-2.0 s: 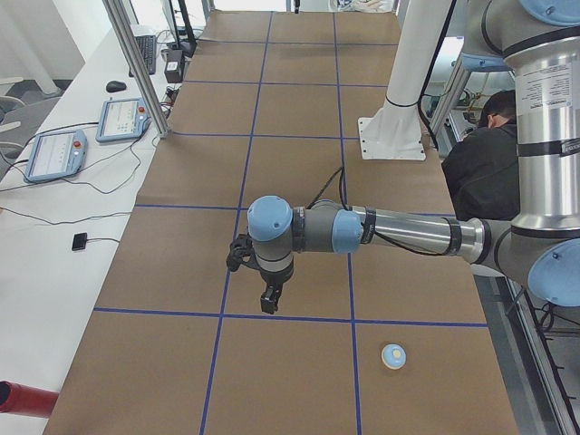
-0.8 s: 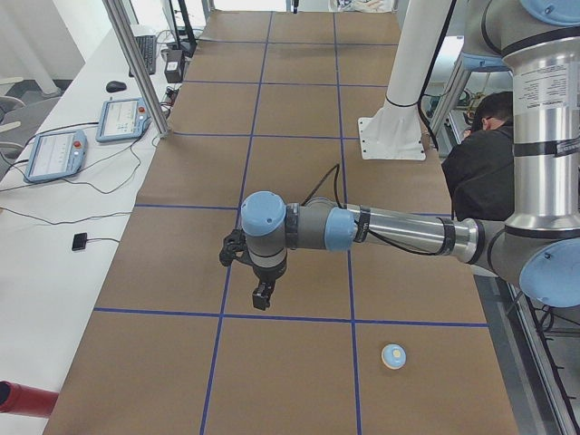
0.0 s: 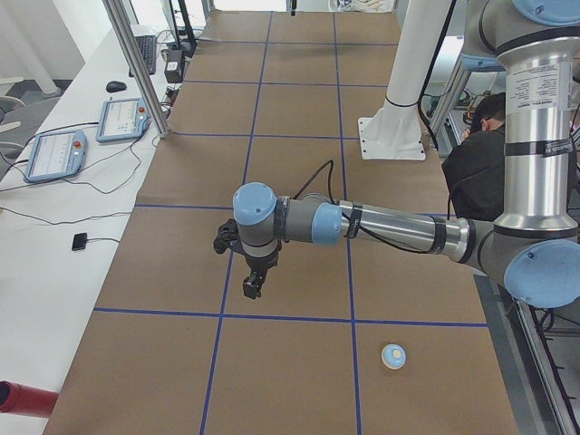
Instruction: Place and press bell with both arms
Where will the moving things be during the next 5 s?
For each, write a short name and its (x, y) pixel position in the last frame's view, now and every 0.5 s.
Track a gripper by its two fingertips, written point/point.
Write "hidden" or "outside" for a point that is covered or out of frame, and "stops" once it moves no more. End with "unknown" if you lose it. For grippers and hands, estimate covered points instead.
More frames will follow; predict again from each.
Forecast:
small blue bell with cream button: (393, 356) (393, 356) (393, 356) (393, 356) (393, 356) (393, 356) (393, 356) (393, 356) (393, 355) (388, 344) (380, 321)
right black gripper: (249, 297)/(255, 294) (284, 325)/(288, 320) (319, 352)/(322, 346) (351, 378)/(354, 369) (361, 375)/(364, 366) (370, 373)/(374, 362) (378, 373)/(383, 357) (383, 373)/(388, 353) (384, 371)/(390, 351) (381, 358)/(387, 339) (373, 335)/(380, 317)

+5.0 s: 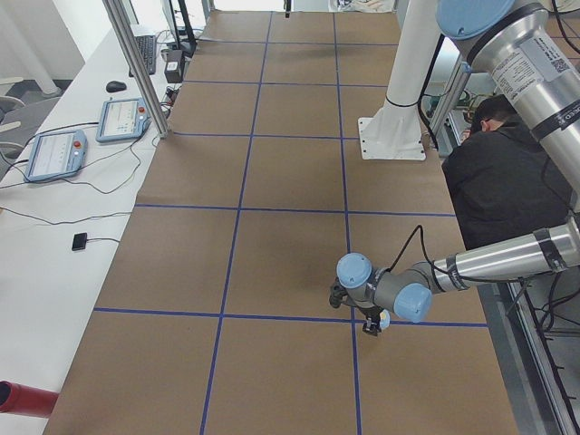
small blue bell with cream button: (379, 319) (337, 276) (298, 230) (262, 184) (266, 149) (270, 123) (272, 129) (271, 132) (269, 134) (267, 136) hidden
left black gripper: (286, 17)/(288, 17) (286, 17)/(288, 17) (286, 17)/(288, 17) (285, 17)/(287, 17) (285, 17)/(287, 17) (285, 17)/(286, 17) (285, 17)/(286, 17) (280, 19)/(282, 19) (275, 21)/(276, 21) (269, 23)/(271, 23) (264, 39)/(266, 39)
right black gripper: (372, 333)/(379, 314) (333, 290)/(338, 272) (294, 241)/(299, 226) (258, 193)/(262, 180) (265, 156)/(266, 145) (271, 129)/(269, 119) (273, 134)/(272, 125) (266, 141)/(264, 132) (257, 147)/(256, 139) (249, 154)/(247, 147) (237, 201)/(239, 193)

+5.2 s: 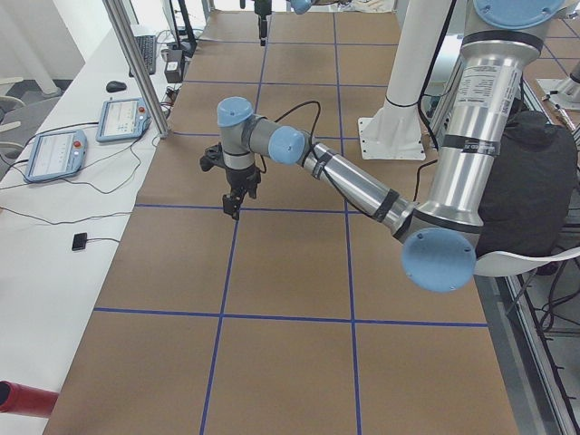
left black gripper: (262, 45)/(264, 45) (265, 70)/(267, 70) (269, 96)/(271, 96) (269, 109)/(271, 109) (268, 122)/(270, 122) (268, 129)/(270, 129) (267, 130)/(269, 130) (267, 131)/(269, 131) (262, 126)/(264, 126) (252, 115)/(254, 115) (247, 79)/(248, 79)
right black gripper: (232, 218)/(236, 211) (259, 264)/(262, 258) (286, 310)/(288, 306) (290, 316)/(293, 311) stops

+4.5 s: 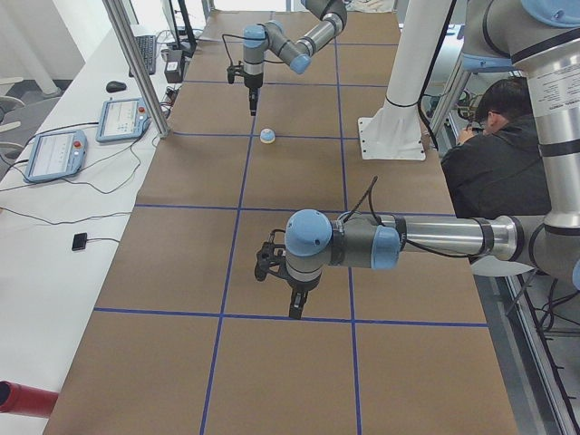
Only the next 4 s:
left black gripper: (252, 115)/(254, 115) (246, 78)/(248, 78) (241, 40)/(243, 40) (252, 26)/(254, 26) (266, 14)/(268, 14) (280, 3)/(282, 3) stops
right black gripper: (294, 318)/(296, 314) (293, 314)/(295, 311) (292, 310)/(295, 308) (294, 314)/(297, 311) (297, 319)/(300, 316) (300, 323)/(303, 321) stops

